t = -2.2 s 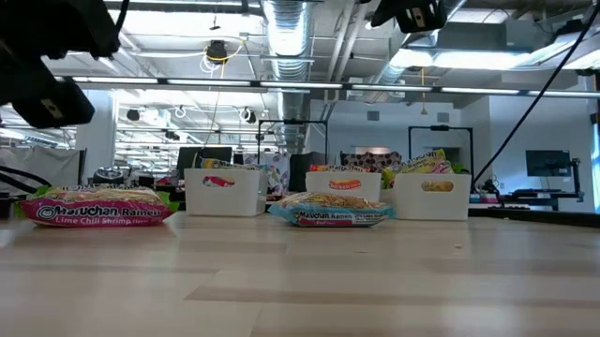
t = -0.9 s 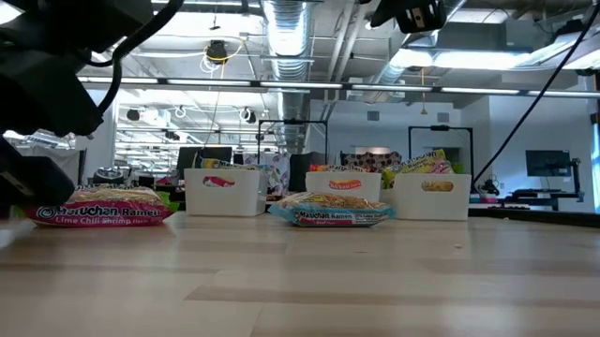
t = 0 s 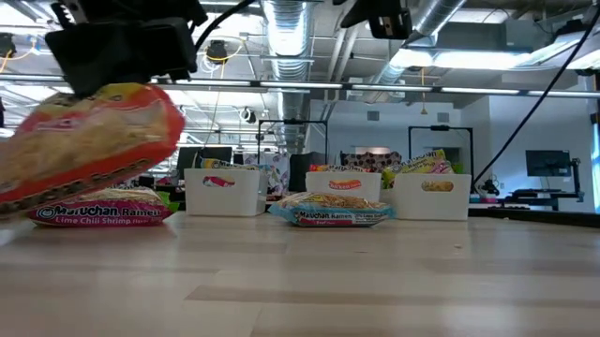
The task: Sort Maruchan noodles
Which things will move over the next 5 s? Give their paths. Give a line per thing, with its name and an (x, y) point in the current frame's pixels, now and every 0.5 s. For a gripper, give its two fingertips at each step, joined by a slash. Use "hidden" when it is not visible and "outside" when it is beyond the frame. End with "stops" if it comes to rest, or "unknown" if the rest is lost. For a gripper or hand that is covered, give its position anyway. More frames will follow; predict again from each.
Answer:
orange ramen packet: (80, 150) (195, 138) (259, 124) (268, 117) (278, 115) (290, 123) (303, 130) (320, 132) (340, 129) (337, 142) (341, 161)
robot's left gripper: (93, 93)/(93, 93) (193, 92)/(193, 92) (248, 88)/(248, 88) (266, 77)/(266, 77) (267, 83)/(267, 83) (272, 84)/(272, 84) (273, 84)/(272, 76) (275, 58)/(275, 47) (273, 59)/(274, 49) stops
robot's right gripper: (336, 4)/(344, 28) (333, 23)/(334, 43) (308, 27)/(310, 50) (302, 59)/(303, 81) (291, 93)/(292, 114) (284, 105)/(284, 106) (299, 107)/(299, 107) (333, 102)/(333, 102) (353, 97)/(353, 97) (345, 124)/(345, 124) (348, 144)/(349, 145)

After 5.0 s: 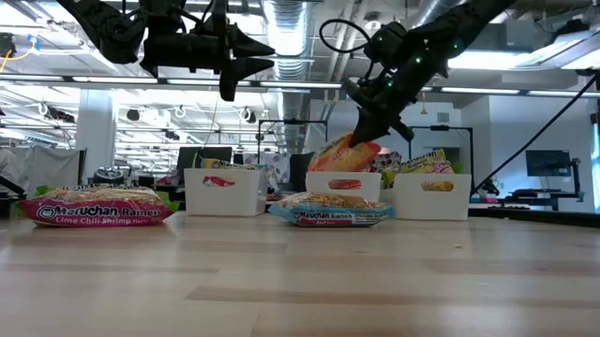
orange ramen packet: (341, 161) (341, 165) (342, 173) (343, 174) (343, 175) (343, 179) (345, 186) stops
robot's left gripper: (273, 62)/(274, 52) (273, 64)/(274, 54) (273, 64)/(274, 55) (273, 67)/(273, 58) (273, 68)/(273, 58) (273, 68)/(273, 59) (272, 73)/(273, 64) (273, 73)/(273, 63) (272, 67)/(272, 57) (265, 46)/(264, 34) (259, 53)/(256, 40)
robot's right gripper: (348, 144)/(349, 145) (347, 147)/(348, 148) (333, 161)/(343, 169) (347, 151)/(361, 161) (332, 138)/(346, 149) (325, 172)/(340, 181) (335, 180)/(349, 185) (325, 164)/(337, 172) (337, 94)/(345, 105) (373, 76)/(379, 89) (435, 86)/(443, 102)

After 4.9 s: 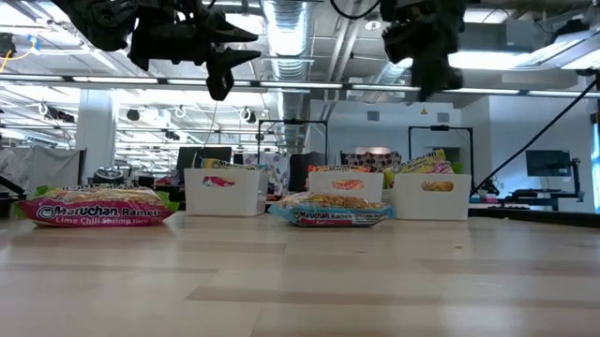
blue ramen packet: hidden hidden hidden hidden hidden hidden hidden hidden (583, 140) (444, 144) (380, 132)
robot's left gripper: (259, 51)/(257, 38) (257, 50)/(254, 37) (255, 50)/(252, 37) (253, 58)/(250, 45) (253, 59)/(250, 46) (253, 62)/(250, 48) (251, 66)/(249, 53) (251, 66)/(249, 53) (246, 78)/(244, 59) (252, 95)/(255, 67) (256, 99)/(261, 72)
robot's right gripper: (410, 86)/(418, 102) (520, 61)/(533, 84) outside outside outside outside outside outside (582, 150)/(582, 150) (393, 117)/(394, 118) (347, 112)/(347, 112)

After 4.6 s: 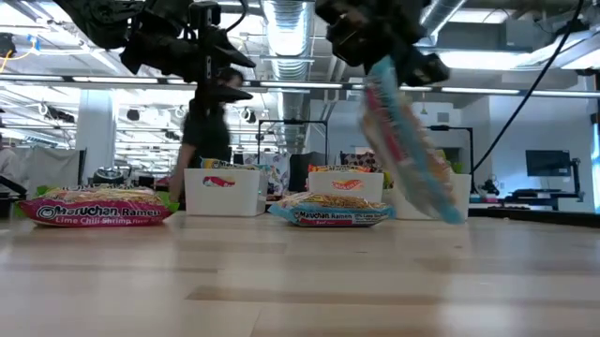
blue ramen packet: (409, 145) (373, 129) (338, 112) (321, 103) (312, 114) (304, 139) (306, 142) (313, 145) (317, 148) (299, 160) (262, 190)
robot's left gripper: (252, 94)/(255, 66) (256, 100)/(262, 73) (257, 100)/(263, 74) (259, 80)/(268, 56) (261, 82)/(271, 58) (254, 100)/(263, 75) (251, 82)/(257, 54) (240, 90)/(248, 63) (239, 92)/(246, 66) (234, 94)/(242, 67) (194, 115)/(202, 91)
robot's right gripper: (378, 114)/(378, 115) (344, 112)/(344, 112) (327, 87)/(327, 88) (317, 73)/(317, 74) (311, 74)/(311, 74) (296, 103)/(296, 103) (295, 101)/(295, 101) (301, 119)/(302, 119) (292, 124)/(296, 126) (274, 113)/(282, 120) (276, 74)/(288, 90)

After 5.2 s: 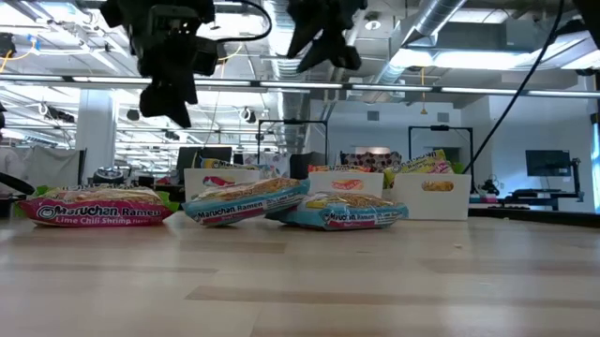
blue ramen packet: (247, 201) (247, 201) (247, 198) (261, 199) (250, 192) (242, 199) (245, 205) (246, 205) (248, 204) (251, 203) (261, 202)
blue ramen packet: (337, 212) (337, 212) (338, 211) (349, 210) stops
robot's left gripper: (190, 125)/(196, 103) (224, 161)/(230, 144) (225, 208)/(234, 196) (226, 213)/(231, 205) (234, 191)/(234, 191) (248, 147)/(248, 147) (239, 149)/(239, 149) (211, 167)/(219, 160) (209, 194)/(220, 186) (202, 210)/(214, 202) (216, 204)/(216, 204)
robot's right gripper: (288, 57)/(297, 72) (307, 39)/(313, 52) (321, 51)/(326, 63) (322, 54)/(327, 65) (323, 57)/(328, 68) stops

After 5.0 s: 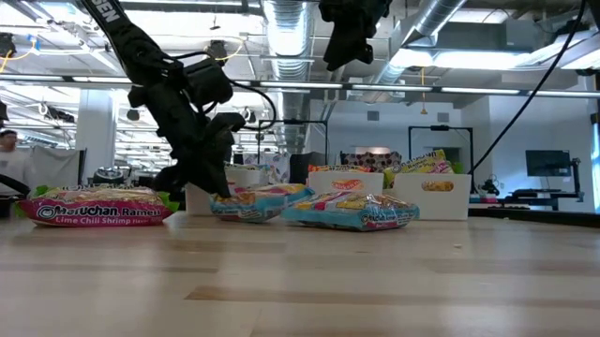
blue ramen packet: (261, 202) (265, 189) (256, 187) (250, 186) (250, 186) (250, 186) (250, 186) (250, 187) (249, 187) (254, 186) (256, 203)
robot's left gripper: (216, 204)/(216, 204) (247, 157)/(247, 157) (237, 150)/(237, 150) (233, 153)/(233, 153) (233, 153)/(233, 153) (232, 153)/(232, 153) (232, 153)/(232, 153) (231, 154)/(231, 154) (231, 154)/(231, 154) (238, 149)/(238, 149) (237, 149)/(237, 149)
robot's right gripper: (325, 60)/(328, 70) (324, 60)/(328, 70) (321, 59)/(324, 67) (318, 66)/(318, 72) (303, 80)/(303, 88) (290, 111)/(290, 117) (286, 110)/(285, 119) (279, 150)/(279, 158) (265, 147)/(266, 155) (265, 147)/(266, 155) (269, 178)/(271, 184)

